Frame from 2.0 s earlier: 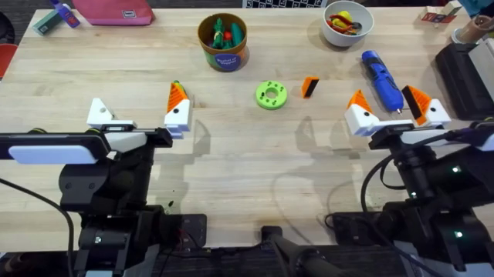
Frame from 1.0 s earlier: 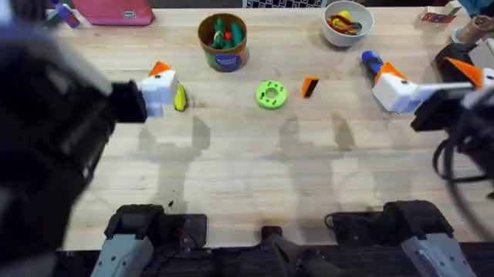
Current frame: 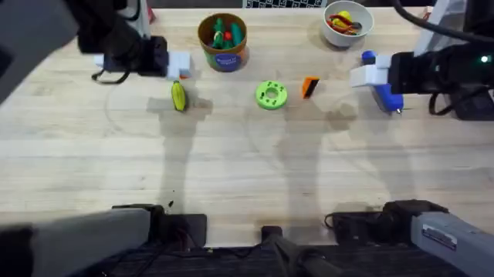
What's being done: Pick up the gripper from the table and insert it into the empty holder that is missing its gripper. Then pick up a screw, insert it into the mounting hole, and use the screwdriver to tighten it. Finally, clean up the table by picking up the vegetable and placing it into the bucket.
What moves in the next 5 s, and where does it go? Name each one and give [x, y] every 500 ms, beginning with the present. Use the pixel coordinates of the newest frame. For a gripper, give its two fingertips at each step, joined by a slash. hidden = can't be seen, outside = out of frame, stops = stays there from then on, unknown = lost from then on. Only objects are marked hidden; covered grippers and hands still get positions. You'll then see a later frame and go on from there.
left gripper: [104, 65]/[187, 78] [144, 82]/[195, 88] [167, 90]/[195, 97] [168, 85]/[189, 92] [149, 65]/[184, 73] [115, 46]/[188, 54] [74, 20]/[172, 28] [35, 18]/[156, 24] [56, 34]/[171, 43] [93, 52]/[193, 66] [130, 71]/[215, 89]
right gripper: [358, 84]/[417, 85] [358, 84]/[417, 85] [358, 84]/[417, 85] [358, 84]/[417, 85] [358, 84]/[417, 85] [358, 86]/[417, 87] [356, 101]/[415, 100] [357, 124]/[415, 121] [357, 129]/[415, 126] stops

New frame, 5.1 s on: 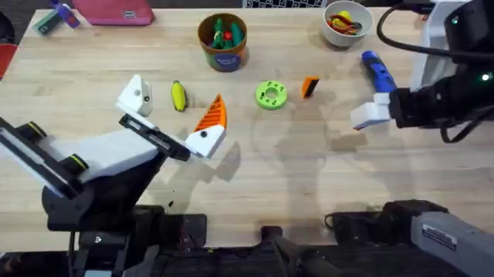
left gripper: [137, 75]/[219, 94] [174, 95]/[238, 131] [204, 112]/[254, 162] [208, 114]/[255, 169] stops
right gripper: [357, 130]/[415, 126] [357, 130]/[415, 126] [357, 130]/[415, 126] [357, 130]/[415, 126] [357, 130]/[415, 126] [356, 129]/[413, 125] [352, 128]/[410, 124] [329, 107]/[378, 106] [299, 80]/[336, 82] [301, 83]/[329, 83] [308, 87]/[316, 87]

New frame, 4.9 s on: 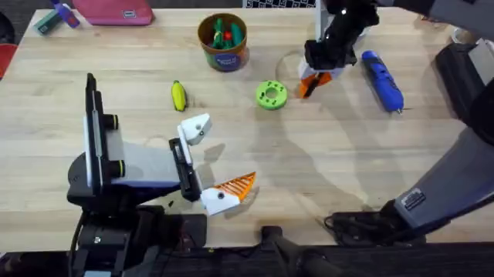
orange gripper finger: [310, 87] [310, 85] [299, 45] [277, 85] [257, 118] [243, 129] [232, 137] [228, 136] [224, 135] [220, 132] [217, 128]
right gripper: [308, 87]/[316, 87] [310, 85]/[317, 86] [299, 45]/[307, 52] [282, 82]/[287, 90] [265, 114]/[269, 121] [251, 124]/[255, 130] [239, 131]/[244, 138] [235, 130]/[240, 136] [232, 129]/[236, 135] [228, 126]/[232, 133] [223, 122]/[228, 130]

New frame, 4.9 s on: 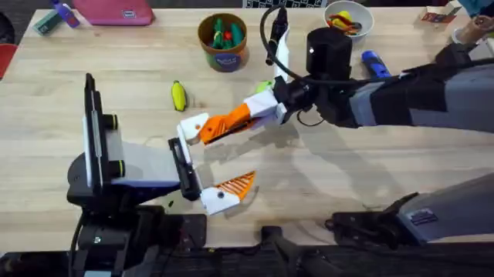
orange gripper finger: [218, 129] [213, 128] [208, 126] [206, 125] [208, 127] stops
left gripper: [208, 113]/[255, 170] [207, 113]/[255, 170] [205, 111]/[255, 167] [204, 110]/[254, 165] [205, 112]/[255, 167] [205, 112]/[255, 167] [205, 112]/[255, 167] [224, 120]/[255, 169] [236, 126]/[255, 170] stops
right gripper: [225, 122]/[229, 130] [218, 120]/[223, 128] [211, 118]/[216, 126] [210, 117]/[215, 125] [211, 119]/[216, 128] [211, 119]/[216, 128] [211, 119]/[216, 128] [209, 117]/[220, 129] [210, 110]/[226, 127] [251, 90]/[269, 109] [268, 89]/[282, 95]

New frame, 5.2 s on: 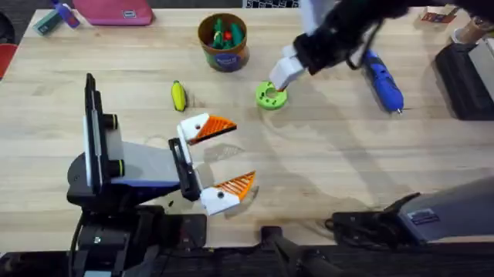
right gripper: [273, 89]/[285, 90] [266, 93]/[276, 91] [264, 94]/[273, 92] [262, 94]/[271, 92] [261, 95]/[270, 92] [262, 94]/[268, 92] [263, 94]/[266, 92] [263, 93]/[266, 92] [266, 58]/[269, 57] [249, 62]/[254, 61] [234, 85]/[238, 84]

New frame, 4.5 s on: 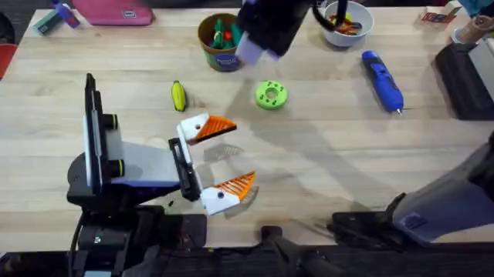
right gripper: [249, 62]/[254, 61] [234, 85]/[238, 84] [219, 108]/[223, 108] [208, 125]/[211, 125] [203, 126]/[207, 126] [201, 127]/[205, 127] stops

